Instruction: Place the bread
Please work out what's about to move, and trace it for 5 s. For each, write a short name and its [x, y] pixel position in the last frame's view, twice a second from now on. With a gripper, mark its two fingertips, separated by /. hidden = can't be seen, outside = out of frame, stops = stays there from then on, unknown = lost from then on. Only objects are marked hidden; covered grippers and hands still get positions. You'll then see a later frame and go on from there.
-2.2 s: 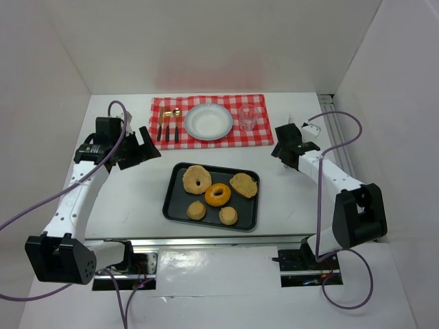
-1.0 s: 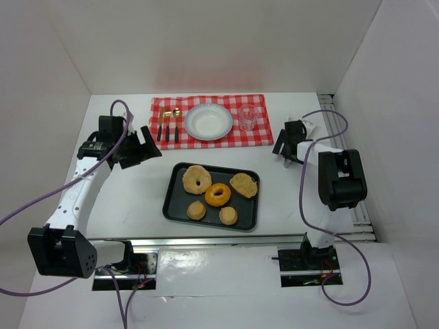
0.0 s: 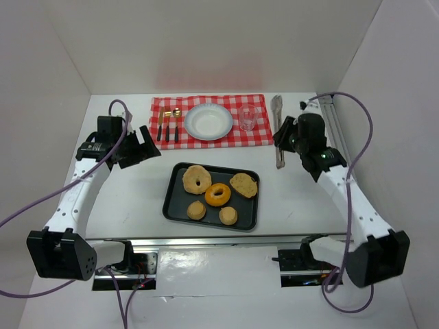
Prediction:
metal tongs: [278, 131] [241, 181] [241, 191] [242, 195] [240, 187] [235, 167] [223, 127] [223, 121] [222, 136] [223, 176] [223, 209]
orange bagel: [217, 195] [217, 195] [217, 195] [217, 192] [213, 181] [210, 159] [205, 118] [209, 114] stops
robot's right gripper: [274, 137]/[280, 138] [233, 188]/[243, 186] [241, 195]/[252, 194] [240, 201]/[251, 201] [239, 205]/[247, 206] [235, 173]/[241, 173] [219, 126]/[224, 125] [218, 123]/[230, 123] [216, 138]/[226, 136] [228, 207]/[238, 204] [223, 215]/[234, 212]

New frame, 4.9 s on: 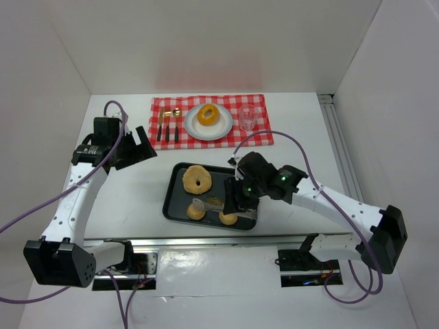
metal tongs: [224, 208] [219, 214] [215, 176] [211, 139] [212, 132] [215, 132] [238, 186] [248, 211] [245, 207] [230, 159] [224, 134]
small round bun: [196, 210] [196, 210] [191, 167] [198, 129] [203, 128] stops
small round bun: [228, 216] [228, 216] [228, 216] [228, 216] [228, 216] [228, 216] [228, 216] [228, 216] [226, 204] [216, 150] [215, 123]
robot's right gripper: [224, 212]/[234, 209] [220, 221]/[230, 217] [215, 187]/[222, 184] [210, 144]/[217, 143] [209, 135]/[221, 133] [212, 132]/[225, 130] [241, 204]/[254, 200] [246, 215]/[259, 211] [250, 221]/[259, 217] [232, 175]/[240, 172] [226, 127]/[233, 126]

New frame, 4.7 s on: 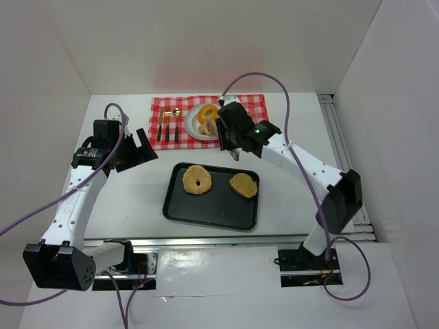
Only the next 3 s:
metal tongs: [224, 140] [225, 129] [228, 122] [252, 111] [281, 127] [294, 138] [296, 141]
small round bun: [212, 127] [217, 119] stops
robot's right gripper: [222, 143]/[229, 141] [227, 123]/[235, 122] [222, 126]/[234, 124] [239, 114]/[252, 113] [284, 137]/[296, 141] [284, 140]/[302, 146] [291, 121]/[311, 131]

